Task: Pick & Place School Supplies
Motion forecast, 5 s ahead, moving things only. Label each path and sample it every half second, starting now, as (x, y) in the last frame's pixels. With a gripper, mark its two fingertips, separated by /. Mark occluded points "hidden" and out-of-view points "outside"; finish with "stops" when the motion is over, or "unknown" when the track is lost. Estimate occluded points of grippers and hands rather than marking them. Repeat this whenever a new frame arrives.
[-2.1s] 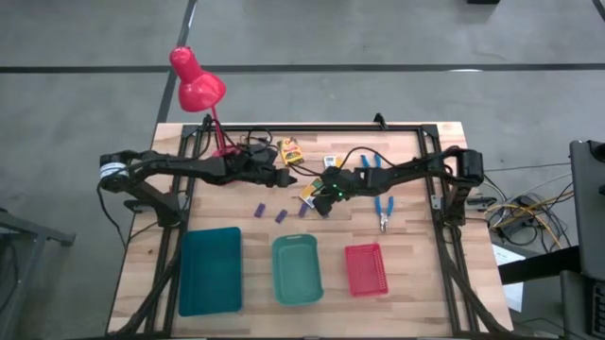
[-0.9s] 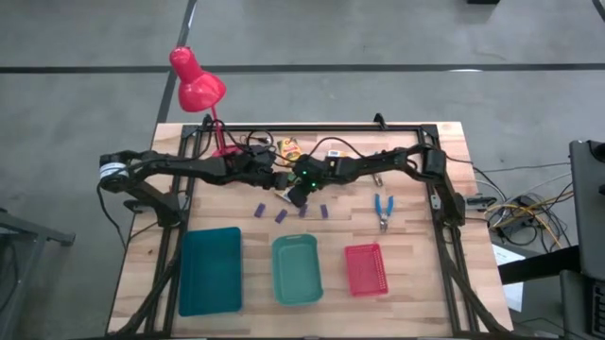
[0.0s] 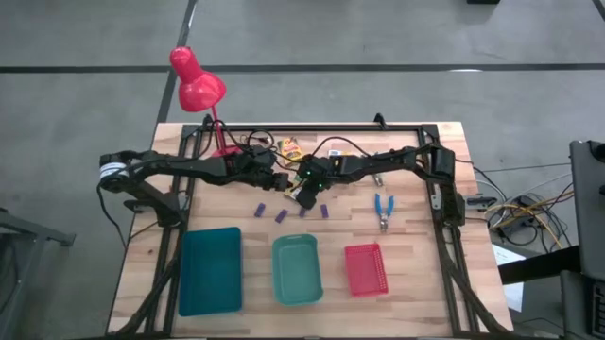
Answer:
robot's left gripper: (287, 184)/(292, 185) (288, 179)/(292, 183) (284, 173)/(285, 178) (283, 169)/(285, 176) (287, 159)/(291, 163) (287, 163)/(290, 166) (285, 165)/(288, 169) (284, 164)/(288, 168) (284, 164)/(288, 168) (283, 163)/(288, 167) (278, 166)/(283, 169)
robot's right gripper: (302, 188)/(304, 186) (298, 184)/(299, 181) (303, 191)/(304, 189) (306, 188)/(307, 185) (307, 175)/(308, 172) (307, 181)/(309, 179) (307, 187)/(308, 185) (304, 186)/(306, 184) (305, 186)/(306, 184) (302, 192)/(304, 190) (304, 193)/(306, 191)

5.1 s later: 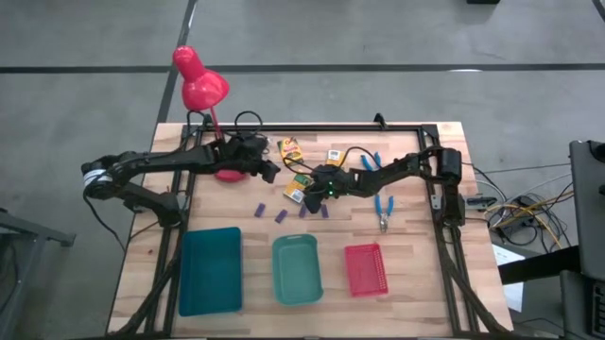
robot's left gripper: (274, 167)/(280, 170) (278, 173)/(283, 175) (279, 179)/(285, 182) (282, 185)/(288, 187) (286, 181)/(291, 184) (286, 181)/(292, 183) (288, 181)/(293, 184) (295, 188)/(299, 191) stops

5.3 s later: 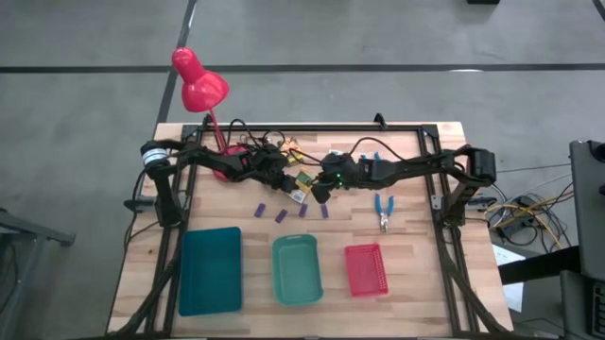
yellow crayon box: (301, 186) (301, 186) (302, 185) (303, 184) (303, 169) (278, 158) (268, 163) (257, 194) (237, 231) (220, 253) (223, 255)
robot's left gripper: (296, 188)/(297, 189) (297, 188)/(298, 188) (297, 188)/(298, 188) (300, 187)/(301, 187) (301, 170)/(301, 170) (273, 160)/(274, 161) (261, 165)/(262, 166) (260, 193)/(260, 195) (229, 235)/(230, 236) (211, 263)/(212, 264) (218, 260)/(219, 262)
robot's right gripper: (316, 177)/(318, 175) (317, 178)/(319, 175) (321, 170)/(323, 167) (322, 169)/(324, 167) (325, 171)/(327, 168) (326, 169)/(328, 166) (327, 166)/(329, 163) stops

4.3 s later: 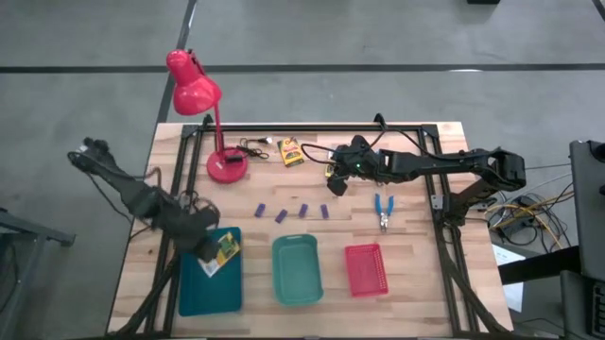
yellow crayon box: (219, 254) (222, 252) (224, 259) (225, 261) (228, 266) stops
robot's left gripper: (213, 256)/(215, 257) (219, 256)/(221, 257) (218, 265)/(220, 266) (218, 264)/(221, 266) (215, 265)/(222, 269) (204, 261)/(211, 265) (240, 233)/(245, 238) (245, 194)/(250, 197) (267, 187)/(273, 188) (273, 176)/(277, 178) (271, 162)/(276, 163)
robot's right gripper: (328, 163)/(330, 159) (328, 162)/(330, 159) (328, 162)/(330, 159) (328, 162)/(330, 159) (328, 162)/(330, 159) (329, 162)/(331, 160) (329, 163)/(331, 160) (317, 168)/(319, 165) (308, 163)/(309, 160) (294, 156)/(295, 153) (300, 153)/(301, 150)

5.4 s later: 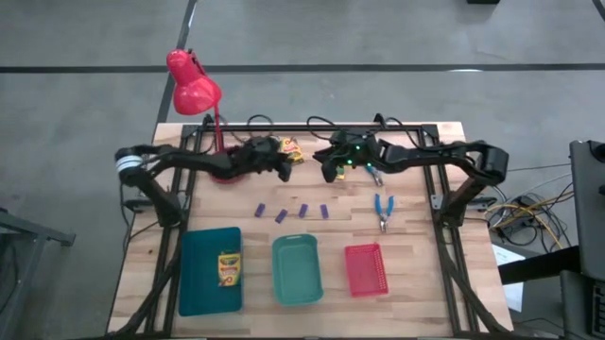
yellow crayon box: (290, 151) (290, 151) (291, 159) (296, 180) stops
robot's left gripper: (289, 156)/(293, 160) (291, 151)/(296, 155) (288, 165)/(292, 169) (290, 194)/(294, 199) (295, 182)/(300, 188) (297, 164)/(302, 169) (284, 184)/(288, 187) (279, 183)/(282, 185) (277, 183)/(281, 185) (275, 186)/(279, 188) (287, 185)/(292, 187)
robot's right gripper: (313, 157)/(314, 155) (316, 165)/(317, 163) (316, 166)/(317, 163) (316, 166)/(317, 164) (316, 168)/(317, 166) (318, 174)/(319, 171) (312, 175)/(313, 172) (302, 180)/(303, 177) (298, 180)/(299, 178) (300, 176)/(302, 173) (304, 180)/(306, 178)

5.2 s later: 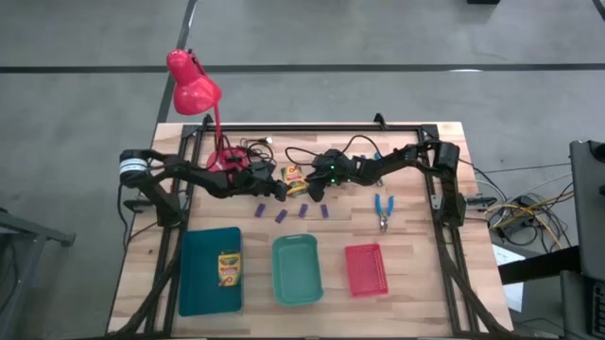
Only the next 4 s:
robot's left gripper: (287, 185)/(291, 187) (286, 185)/(291, 187) (286, 186)/(290, 188) (276, 182)/(281, 183) (280, 185)/(285, 185) (281, 183)/(286, 183) (289, 175)/(293, 175) (287, 177)/(291, 177) (286, 181)/(291, 181)

